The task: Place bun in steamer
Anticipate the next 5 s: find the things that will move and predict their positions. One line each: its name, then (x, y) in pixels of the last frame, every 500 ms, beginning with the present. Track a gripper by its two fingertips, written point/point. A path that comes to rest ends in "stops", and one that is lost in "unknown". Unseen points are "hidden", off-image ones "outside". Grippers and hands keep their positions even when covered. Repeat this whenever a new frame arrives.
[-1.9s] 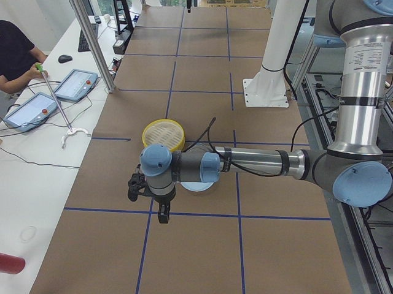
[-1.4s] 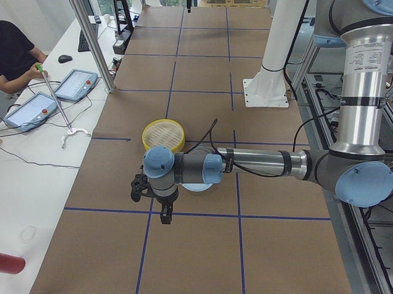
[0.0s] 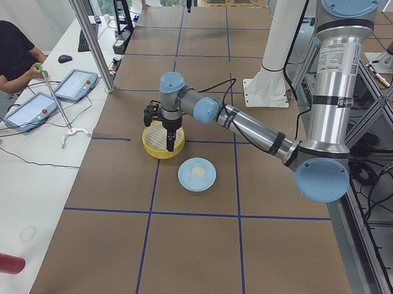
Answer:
pale cream bun: (198, 171) (198, 171) (198, 171) (198, 171) (198, 171) (198, 171) (198, 171) (198, 171) (199, 167) (199, 163) (182, 145)
robot's left gripper: (171, 151)/(173, 135) (189, 164)/(190, 148) (194, 173)/(195, 157) (195, 177)/(196, 162) (196, 178)/(197, 163) (198, 179)/(200, 164) (198, 179)/(200, 166) (199, 177)/(200, 169) (199, 174)/(199, 171) (200, 168)/(200, 165) (193, 161)/(194, 157)

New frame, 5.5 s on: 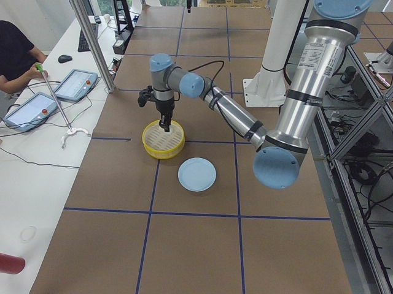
pale cream bun: (165, 127) (161, 126) (160, 127) (161, 130) (162, 132) (164, 133) (165, 135) hidden hidden (165, 135) (165, 135)
robot's left gripper: (169, 135)/(170, 132) (159, 123)/(160, 121) (163, 132)/(164, 130) (165, 136)/(166, 133) (164, 137)/(166, 132) (163, 139)/(167, 127) (154, 129)/(159, 116) (134, 147)/(141, 132) (137, 208)/(147, 187) (158, 242)/(166, 218) (166, 235)/(169, 211)

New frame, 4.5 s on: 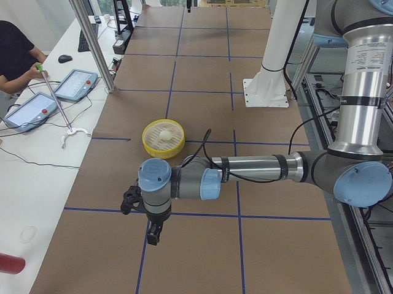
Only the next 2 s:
robot's left gripper: (159, 243)/(166, 218) (166, 235)/(169, 210) (166, 224)/(171, 201) stops

